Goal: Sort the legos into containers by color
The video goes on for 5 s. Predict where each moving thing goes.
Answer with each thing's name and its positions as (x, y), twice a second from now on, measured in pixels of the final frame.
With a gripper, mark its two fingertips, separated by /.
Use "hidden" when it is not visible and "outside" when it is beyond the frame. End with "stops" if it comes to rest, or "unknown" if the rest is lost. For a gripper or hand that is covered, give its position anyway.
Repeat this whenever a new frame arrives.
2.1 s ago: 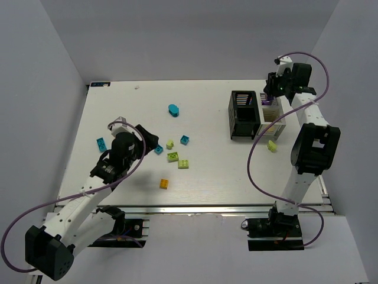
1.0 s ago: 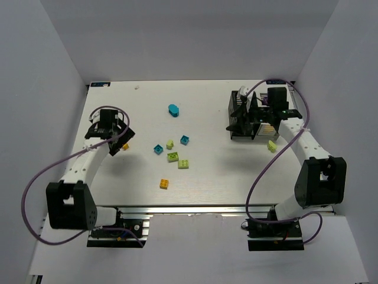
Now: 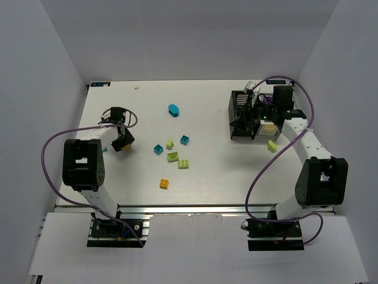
yellow rounded brick: (126, 146) (130, 142) (155, 124) (174, 129) (174, 129) (174, 129) (201, 121) (251, 108) (269, 110) (269, 115) (271, 120)
orange rectangular brick: hidden hidden (152, 130) (171, 136) (171, 137) (169, 138) (165, 135) (184, 121) (205, 118) (219, 119) (242, 113)
robot's left gripper: (121, 149)/(129, 144) (125, 148)/(129, 145) (160, 141)/(163, 140) (172, 144)/(175, 144) (172, 144)/(175, 144) (170, 145)/(173, 144) (165, 142)/(169, 142) (192, 123)/(196, 123) (207, 127)/(210, 127) (215, 130)/(218, 131) (248, 119)/(251, 120)
robot's right gripper: (230, 123)/(236, 112) (232, 118)/(239, 109) (190, 124)/(200, 121) (171, 127)/(183, 126) (169, 130)/(178, 130) (171, 130)/(175, 130) (195, 123)/(199, 121) (263, 111)/(269, 108) (268, 110)/(274, 108) (265, 107)/(281, 102) (268, 98)/(280, 95)

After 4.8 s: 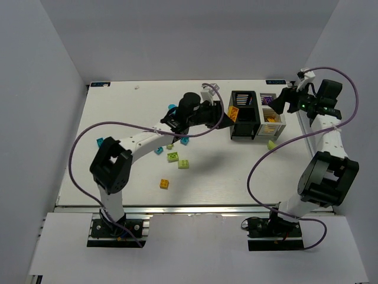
orange rectangular brick: (233, 114) (261, 112) (262, 113) (261, 113) (260, 113) (259, 113) (260, 113) (270, 110) (271, 115) (269, 115) (266, 115)
robot's left gripper: (231, 122)/(234, 123) (259, 119)/(262, 120) (259, 120)/(262, 121) (258, 122)/(261, 123) (256, 123)/(259, 124) (256, 121)/(259, 122) (244, 122)/(253, 125) (202, 126)/(209, 127) (160, 147)/(173, 144) (148, 141)/(156, 138) (135, 149)/(147, 141)
robot's right gripper: (268, 103)/(282, 98) (267, 97)/(278, 96) (256, 102)/(265, 106) (255, 107)/(263, 111) (249, 110)/(261, 116) (255, 111)/(259, 113) (257, 108)/(262, 109) (270, 105)/(276, 105) (264, 108)/(281, 107) (219, 140)/(218, 130) (185, 196)/(177, 178)

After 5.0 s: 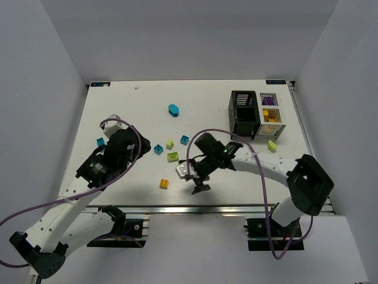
yellow-orange square brick: (164, 184) hidden hidden (182, 161) (239, 108) (259, 112) (274, 115) (275, 117) hidden (275, 117) (275, 117)
robot's left gripper: (137, 148)/(148, 141) (128, 152)/(140, 143) (127, 151)/(138, 143) (137, 148)/(138, 147) (147, 150)/(156, 144) (149, 148)/(159, 142) (149, 148)/(158, 142) (125, 147)/(125, 146) (104, 159)/(112, 145) (92, 151)/(106, 140) (93, 146)/(107, 142)
robot's right gripper: (191, 194)/(181, 177) (168, 194)/(169, 176) (162, 188)/(164, 178) (180, 150)/(183, 144) (252, 109)/(258, 105) (272, 113)/(278, 110) (266, 115)/(281, 108) (236, 116)/(236, 116) (206, 139)/(210, 127) stops

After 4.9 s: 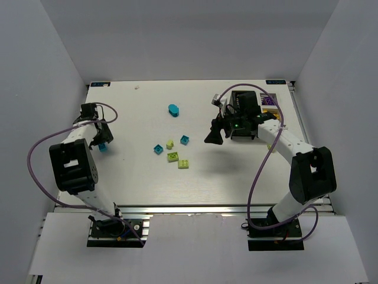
teal rectangular brick: (102, 145) (106, 142) (122, 129) (158, 108) (219, 86) (232, 97) (240, 110) (246, 121) (244, 124) hidden hidden
robot's left gripper: (92, 148)/(107, 142) (96, 145)/(107, 142) (105, 142)/(111, 139) (170, 101)/(175, 100) (224, 83)/(228, 82) (245, 94)/(249, 95) (247, 100)/(252, 101) (245, 102)/(254, 103) (210, 93)/(216, 93) (148, 137)/(162, 130) (136, 158)/(148, 148)
robot's right gripper: (204, 140)/(210, 129) (205, 141)/(211, 130) (207, 140)/(214, 129) (240, 106)/(240, 106) (255, 99)/(256, 98) (260, 101)/(262, 100) (261, 102)/(264, 101) (256, 107)/(269, 102) (259, 121)/(263, 117) (216, 155)/(220, 140) (182, 143)/(191, 132)

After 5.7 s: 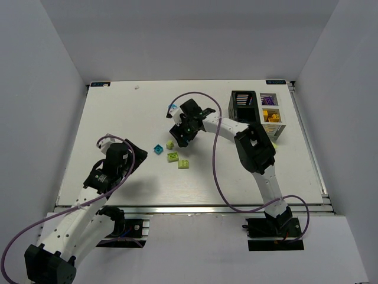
teal square brick: (185, 140) hidden hidden (243, 111) (244, 117) (246, 122) stops
robot's left gripper: (134, 163)/(145, 152) (135, 163)/(146, 151) (140, 162)/(150, 150) (143, 161)/(154, 151) (144, 162)/(155, 151) (148, 145)/(159, 136) (148, 151)/(158, 144) (151, 152)/(159, 146) (146, 156)/(158, 149) (149, 158)/(161, 154) (154, 156)/(162, 153)
robot's right gripper: (180, 145)/(187, 136) (184, 143)/(187, 139) (219, 103)/(223, 97) (243, 107)/(248, 104) (240, 115)/(252, 107) (242, 108)/(245, 105) (240, 113)/(244, 109) (240, 115)/(244, 112) (240, 115)/(244, 111) stops

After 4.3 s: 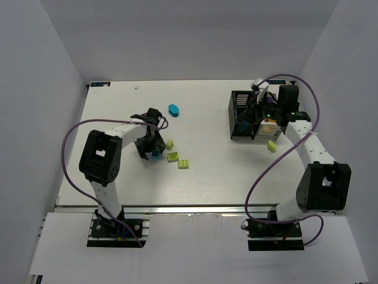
teal square brick: (156, 155) (156, 155) (166, 146) (194, 121) (219, 106) (234, 106) (245, 106) (245, 115) (243, 119) (242, 120) hidden
robot's left gripper: (147, 158)/(160, 153) (152, 157)/(160, 154) (164, 145)/(171, 141) (193, 124)/(197, 117) (224, 108)/(228, 102) (244, 109)/(250, 106) (242, 104)/(249, 102) (241, 104)/(251, 102) (234, 99)/(234, 99) (145, 113)/(159, 106) (132, 144)/(143, 134)
robot's right gripper: (239, 116)/(244, 111) (239, 116)/(244, 112) (230, 128)/(238, 118) (200, 139)/(208, 132) (254, 98)/(254, 98) (269, 101)/(269, 101) (266, 105)/(266, 105) (265, 107)/(266, 107) (252, 113)/(257, 109) (196, 111)/(203, 103) (167, 117)/(180, 110)

